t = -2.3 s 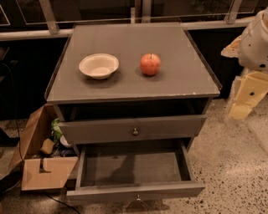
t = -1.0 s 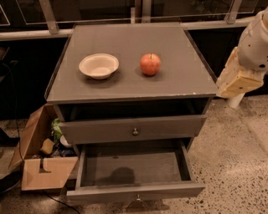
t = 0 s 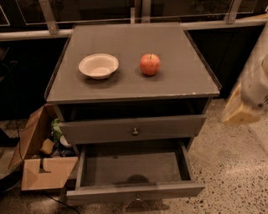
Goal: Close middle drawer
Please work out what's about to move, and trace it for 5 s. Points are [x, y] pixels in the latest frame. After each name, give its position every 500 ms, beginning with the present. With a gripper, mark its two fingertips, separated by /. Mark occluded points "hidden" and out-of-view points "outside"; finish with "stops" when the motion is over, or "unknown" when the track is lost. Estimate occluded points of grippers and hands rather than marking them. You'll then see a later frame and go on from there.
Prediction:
robot gripper: [223, 115]/[224, 121] [217, 135]/[218, 141] [211, 151]/[212, 157] [198, 171]/[200, 175] [194, 177]/[196, 181] [185, 187]/[187, 191] [179, 191]/[181, 195] [176, 193]/[178, 197] [174, 193]/[176, 197] [172, 192]/[173, 195] [171, 192]/[173, 195]

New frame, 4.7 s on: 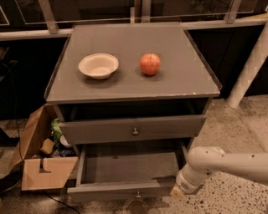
gray wooden drawer with metal knob: [134, 169] [134, 168] [134, 168] [134, 162] [133, 159] [133, 157] stops
robot gripper: [171, 191]/[173, 195] [171, 192]/[173, 196] [171, 193]/[173, 196] [168, 205]/[170, 207] [167, 206]/[170, 208] [168, 202]/[171, 204] [170, 194]/[173, 197] [168, 185]/[170, 189] [166, 182]/[168, 185] [166, 181]/[168, 184] [165, 180]/[167, 183]

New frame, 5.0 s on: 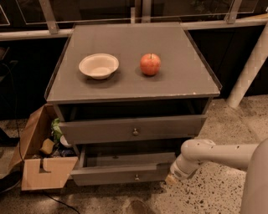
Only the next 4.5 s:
gray wooden drawer with metal knob: [133, 156] [133, 153] [133, 147] [133, 147] [133, 147] [133, 147] [133, 147] [133, 145] [132, 143] [132, 142]
robot gripper: [165, 180]/[167, 183] [161, 190]/[164, 192] [158, 194]/[161, 197] [162, 185]/[164, 188] [165, 176]/[167, 179] [163, 171]/[165, 173] [162, 168]/[164, 171] [159, 174]/[162, 176] [157, 179]/[159, 182] [155, 183]/[158, 185]

